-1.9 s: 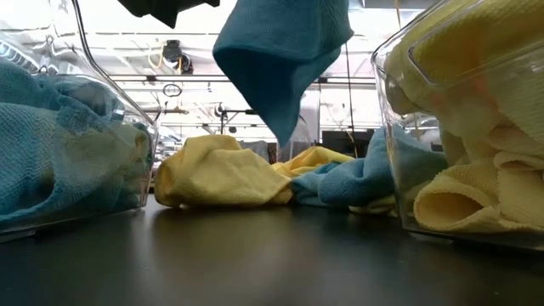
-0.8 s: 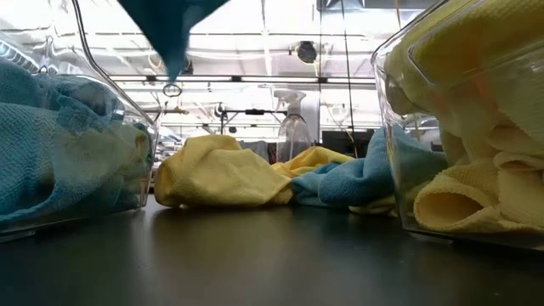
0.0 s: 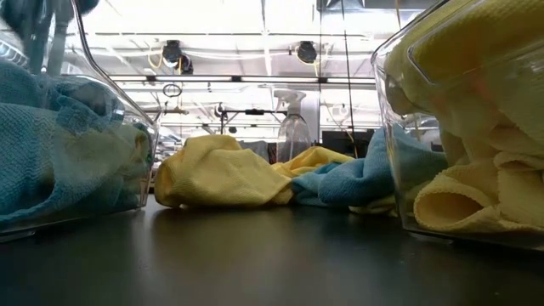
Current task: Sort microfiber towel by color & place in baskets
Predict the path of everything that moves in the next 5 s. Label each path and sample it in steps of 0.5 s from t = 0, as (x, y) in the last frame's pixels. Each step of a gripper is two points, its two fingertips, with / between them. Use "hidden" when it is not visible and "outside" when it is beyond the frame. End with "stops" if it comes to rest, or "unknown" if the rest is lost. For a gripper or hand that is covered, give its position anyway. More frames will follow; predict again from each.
blue microfiber towel: (47, 9) (94, 43) (90, 65) (92, 70) (94, 70) (102, 62) (102, 64) (102, 68) (102, 77) (87, 104) (80, 112)
clear basket of blue towels: (68, 132) (68, 132) (68, 132) (71, 131) (76, 130) (83, 128) (83, 128) (83, 128) (83, 128) (78, 128) (74, 128)
robot's left gripper: outside outside (40, 113)/(38, 112) (45, 153)/(43, 153) (65, 172)/(43, 173) (94, 123)/(39, 119) (81, 84)/(28, 72) (106, 12)/outside (102, 83)/(34, 55) (80, 162)/(11, 153) (79, 181)/(8, 175)
robot's right gripper: outside outside outside outside outside outside/(159, 4) (156, 14)/(159, 25) (158, 22)/(159, 38) (209, 41)/(203, 48) outside (285, 39)/(275, 41)

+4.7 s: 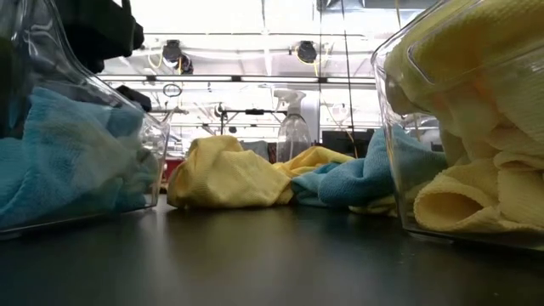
blue microfiber towel: (76, 119) (82, 108) (87, 96) (89, 92) stops
yellow microfiber towel: (228, 173) (229, 176) (231, 178) (241, 141) (258, 78) hidden hidden hidden hidden (523, 13) (506, 47)
robot's left gripper: (78, 185)/(9, 182) (83, 156)/(12, 143) (91, 103)/(24, 75) (86, 108)/(19, 81) (88, 109)/(22, 83) (89, 109)/(24, 84) (77, 114)/(9, 87) (75, 114)/(8, 87) (121, 60)/outside (210, 36)/outside (253, 53)/(231, 30)
robot's right gripper: outside (266, 91)/(258, 88) (244, 173)/(243, 162) (247, 178)/(247, 177) (268, 26)/(268, 26) outside outside outside outside outside outside

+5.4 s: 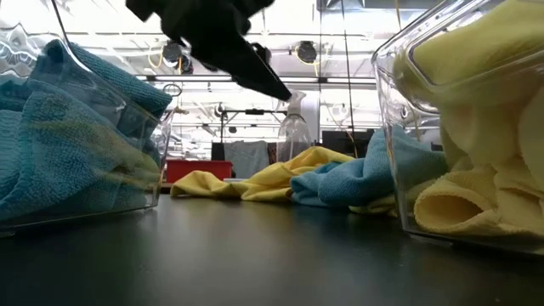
yellow microfiber towel: (502, 51) (493, 64) (476, 72) (474, 70) stops
blue microfiber towel: (381, 172) (381, 172) (379, 173) (378, 173) (377, 173) (358, 141) (339, 108) (231, 64) (191, 21) (132, 47) (83, 39)
robot's left gripper: (288, 97)/(271, 85) (314, 123)/(301, 114) (335, 172)/(327, 170) (345, 179)/(340, 175) (347, 176)/(343, 173) (344, 155)/(343, 155) (304, 44)/(304, 44) outside outside outside outside
robot's right gripper: outside outside outside outside outside outside outside outside outside/(530, 11) outside/(527, 11) outside/(514, 12)

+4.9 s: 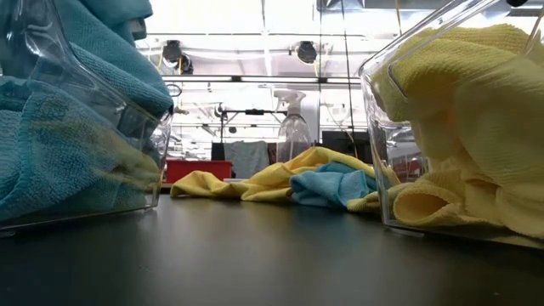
blue microfiber towel: (89, 90) (89, 90) (91, 96) (91, 113) (117, 117) (95, 109) (98, 99) (98, 99) (98, 99) (95, 100) (90, 103)
blue microfiber towel: (85, 38) (69, 41) (61, 56) (48, 87) (71, 91) (60, 74) (69, 53) (71, 56) (66, 61) (62, 65) (60, 69)
clear basket of blue towels: (74, 127) (74, 127) (74, 127) (75, 127) (91, 132) (77, 128) (76, 127) stops
robot's left gripper: outside outside (69, 74)/(68, 73) (73, 161)/(71, 161) (91, 182)/(89, 182) (104, 151)/(66, 144) (108, 84)/(65, 67) (118, 62)/(84, 47) (115, 29)/(64, 1) (98, 157)/(55, 150) (93, 96)/(41, 71)
robot's right gripper: outside/(516, 11) outside/(506, 12) outside/(506, 9) outside/(494, 5) outside/(492, 1) outside/(474, 1) (471, 8)/(441, 16) (459, 16)/(432, 21) (453, 14)/(428, 19) (452, 11)/(426, 17) (448, 12)/(424, 17)

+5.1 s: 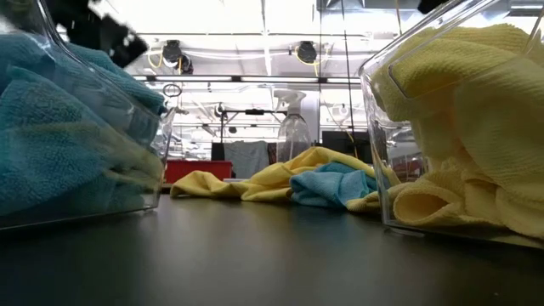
yellow microfiber towel: (321, 170) (321, 170) (321, 170) (322, 170) (324, 171) (326, 170) (338, 132) (361, 32) (413, 22) (464, 12) (499, 11)
robot's left gripper: (96, 78)/(44, 49) outside outside outside outside outside outside outside outside outside outside
robot's right gripper: (444, 14)/(421, 19) (393, 47)/(381, 44) (339, 104)/(335, 97) (316, 136)/(320, 131) (316, 163)/(322, 156) (314, 158)/(316, 156) (318, 93)/(318, 93) outside outside outside outside

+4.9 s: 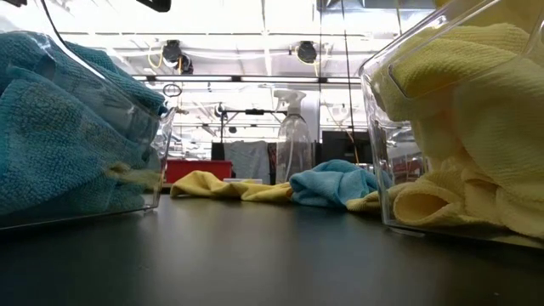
yellow microfiber towel: (472, 68) (471, 70) (468, 77) (466, 95) (465, 107) (464, 97) stops
yellow microfiber towel: (497, 9) (502, 23) (503, 44) (504, 76) (502, 96) (502, 69) (502, 64) stops
robot's right gripper: outside outside outside outside outside outside/(536, 69) outside outside (373, 55)/(364, 60) (340, 132)/(335, 132) (334, 175)/(330, 172)

